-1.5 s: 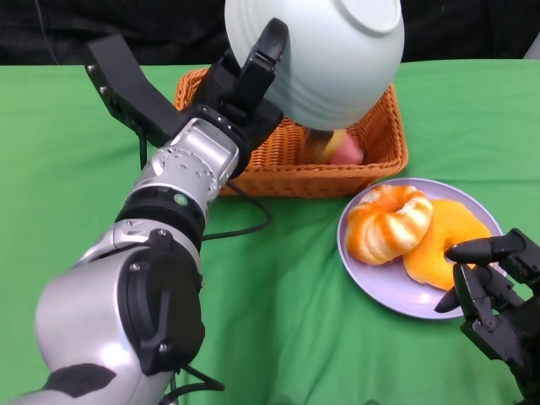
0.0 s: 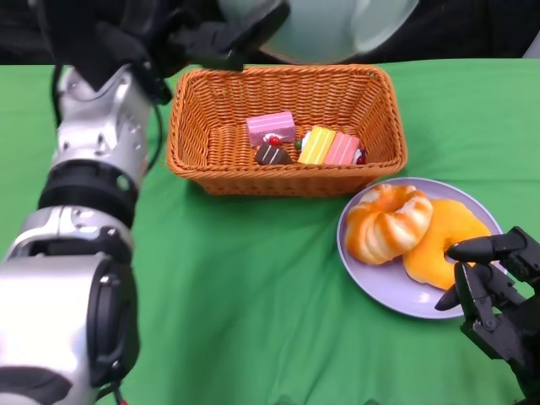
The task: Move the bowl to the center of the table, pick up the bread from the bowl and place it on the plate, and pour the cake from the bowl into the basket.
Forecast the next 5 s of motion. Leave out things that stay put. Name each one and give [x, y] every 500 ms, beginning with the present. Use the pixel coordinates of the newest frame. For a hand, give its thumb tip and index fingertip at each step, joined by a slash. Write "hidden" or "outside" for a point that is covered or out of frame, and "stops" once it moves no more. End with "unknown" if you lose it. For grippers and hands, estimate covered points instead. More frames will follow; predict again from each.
pale blue bowl: [316, 0] [286, 81] [257, 160] [234, 222] [226, 248] stops
left robot hand: [284, 7]/[253, 0] [234, 148]/[233, 111] [199, 246]/[213, 215] [185, 299]/[196, 288] [175, 315]/[180, 312] [161, 333]/[204, 275] [158, 320]/[210, 262] [163, 275]/[187, 280] [159, 276]/[166, 306] [141, 271]/[145, 299] [119, 244]/[125, 273]
right robot hand: [449, 252]/[438, 308] [449, 251]/[439, 307] [450, 249]/[440, 306] [449, 248]/[439, 304] [450, 247]/[440, 302] [451, 246]/[440, 301] [454, 260]/[445, 315] [460, 283]/[453, 337] [462, 319]/[460, 363] [460, 333]/[461, 370] [454, 334]/[456, 370]

